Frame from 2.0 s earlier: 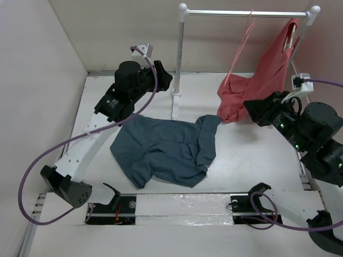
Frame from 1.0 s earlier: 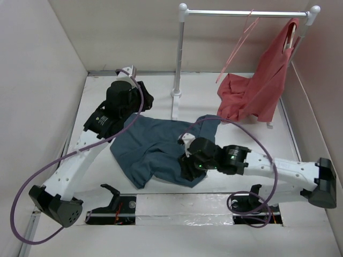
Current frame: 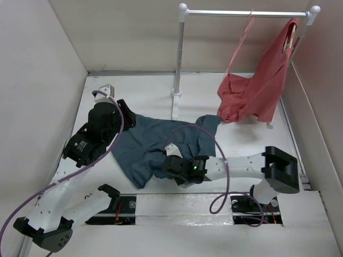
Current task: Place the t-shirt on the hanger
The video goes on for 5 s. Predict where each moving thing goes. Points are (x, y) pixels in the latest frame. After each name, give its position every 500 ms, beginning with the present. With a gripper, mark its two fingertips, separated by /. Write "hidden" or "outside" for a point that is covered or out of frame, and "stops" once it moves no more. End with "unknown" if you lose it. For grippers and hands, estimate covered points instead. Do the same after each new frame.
dark teal t-shirt: (163, 147) (153, 154) (157, 160) (159, 161) (159, 159) (159, 158) (159, 158) (159, 158) (159, 158) (159, 156) (162, 149)
robot's left gripper: (126, 117)/(135, 114) (128, 115)/(137, 112) (146, 117)/(153, 118) (158, 132)/(164, 135) (177, 150)/(186, 158) (182, 159)/(186, 163) (180, 159)/(186, 165) (184, 163)/(191, 170) (185, 165)/(186, 166) (166, 137)/(167, 138) (152, 86)/(162, 87)
robot's right gripper: (177, 176)/(177, 176) (169, 125)/(169, 125) (195, 126)/(195, 126) (202, 119)/(202, 119) (202, 160)/(211, 161) (197, 168)/(204, 169) (196, 168)/(197, 169) (200, 164)/(200, 164) (201, 165)/(201, 165) (203, 164)/(203, 164) (205, 161)/(205, 161)

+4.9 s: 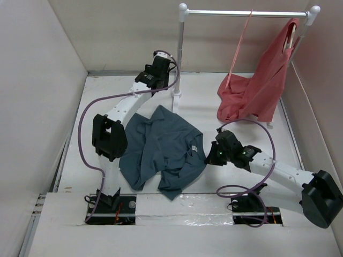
robot's left gripper: (151, 84)/(161, 85) (191, 126)/(198, 130) (190, 136)/(198, 141) (189, 138)/(193, 141) (190, 140)/(191, 141) (193, 136)/(195, 137) (192, 135)/(196, 138) (194, 137)/(198, 140) (193, 135)/(196, 137) stops
robot's right gripper: (205, 162)/(205, 162) (211, 155)/(211, 155) (216, 151)/(216, 151) (216, 150)/(216, 150) (216, 143)/(218, 143) (214, 114)/(219, 115) (214, 115)/(219, 116) (212, 117)/(218, 118) (213, 119)/(216, 119) stops

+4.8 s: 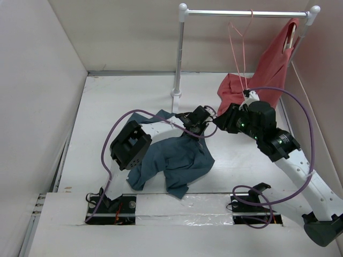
pink wire hanger: (240, 53) (241, 53) (242, 53) (242, 51) (241, 51) (241, 51) (246, 49) (255, 44) (233, 103) (226, 143) (218, 146)
robot's left gripper: (195, 136)/(198, 138) (194, 136)/(196, 137) (196, 132)/(197, 133) (198, 130)/(199, 130) (200, 130)/(201, 130) (199, 131)/(200, 132) (199, 131)/(200, 132) (197, 128)/(198, 129) (188, 119)/(189, 120) (189, 112)/(190, 113) (190, 114)/(192, 115)
robot's right gripper: (213, 120)/(218, 120) (214, 120)/(219, 121) (224, 105)/(224, 105) (242, 62)/(249, 64) (240, 43)/(250, 46) (245, 43)/(249, 44) (248, 43)/(248, 43) (256, 40)/(256, 40) (229, 93)/(229, 93) (229, 141)/(229, 141) (220, 142)/(220, 142)

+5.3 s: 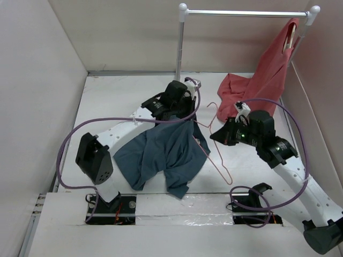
dark teal t-shirt: (162, 148) (159, 141) (160, 132) (165, 119) (170, 110) (169, 113) (172, 113) (173, 114) (171, 114) (171, 112) (170, 110)
pink wire hanger: (211, 142) (196, 123) (188, 106) (191, 92) (194, 81) (192, 82) (193, 83) (191, 84) (186, 81) (185, 78) (183, 73)
robot's left gripper: (194, 115)/(195, 115) (194, 98)/(196, 99) (188, 101)/(190, 102) (173, 72)/(186, 75) (181, 57)/(196, 54) (190, 66)/(201, 63) (198, 69)/(200, 69) (191, 69)/(193, 68) (189, 69)/(191, 68) (189, 68)/(191, 67) (184, 51)/(185, 49)
robot's right gripper: (210, 136)/(210, 136) (195, 117)/(195, 117) (186, 97)/(186, 97) (197, 84)/(197, 84) (199, 87)/(199, 87) (195, 88)/(195, 88) (189, 89)/(189, 89) (193, 97)/(200, 94) (195, 129)/(203, 126) (192, 134)/(192, 134) (192, 144)/(192, 144)

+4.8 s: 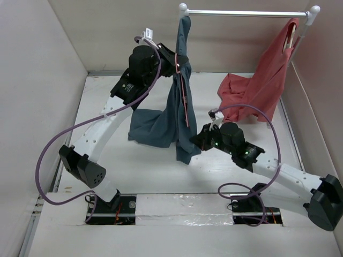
dark teal t-shirt: (170, 111) (170, 109) (174, 116) (171, 124) (171, 132) (171, 134) (171, 134) (170, 135) (169, 138) stops
pink wire hanger: (183, 73) (183, 73) (176, 83) (176, 94) (175, 110) (175, 114) (176, 114) (178, 114) (178, 118) stops
robot's left gripper: (185, 58)/(186, 57) (185, 52)/(186, 51) (178, 67)/(179, 66) (181, 76)/(183, 75) (181, 104)/(182, 103) (181, 104)/(182, 103) (181, 103)/(183, 102) (183, 101)/(184, 100) (184, 110)/(185, 109) (184, 112)/(185, 111) (183, 107)/(184, 106)
robot's right gripper: (190, 140)/(190, 140) (192, 149)/(192, 149) (190, 132)/(190, 132) (189, 145)/(192, 144) (183, 133)/(190, 131) (178, 148)/(185, 145) (177, 147)/(177, 147) (175, 124)/(175, 124) (182, 133)/(182, 133) (183, 138)/(186, 136) (185, 155)/(189, 153)

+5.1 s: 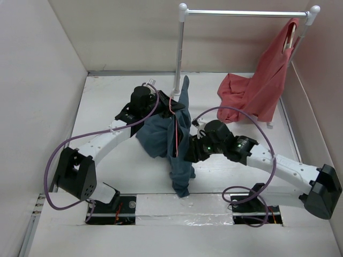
dark teal t-shirt: (170, 138) (170, 137) (170, 136) (170, 133) (170, 133) (170, 131) (170, 129) (170, 133) (170, 137) stops
pink wire hanger: (178, 118) (178, 118) (178, 115) (178, 109) (178, 109) (177, 106) (178, 104) (177, 111) (176, 119) stops
robot's left gripper: (183, 107)/(184, 106) (184, 106)/(184, 105) (184, 104)/(184, 103) (185, 96)/(185, 94) (185, 97)/(185, 96) (183, 88)/(184, 87) (183, 86)/(184, 85) (183, 102)/(184, 101) (182, 108)/(183, 106) stops
robot's right gripper: (184, 159)/(188, 157) (178, 158)/(184, 155) (179, 155)/(179, 155) (179, 146)/(187, 143) (179, 143)/(182, 142) (185, 146)/(185, 146) (179, 132)/(179, 132) (179, 130)/(180, 130) (178, 139)/(191, 136) (184, 145)/(184, 145) (175, 150)/(182, 147)

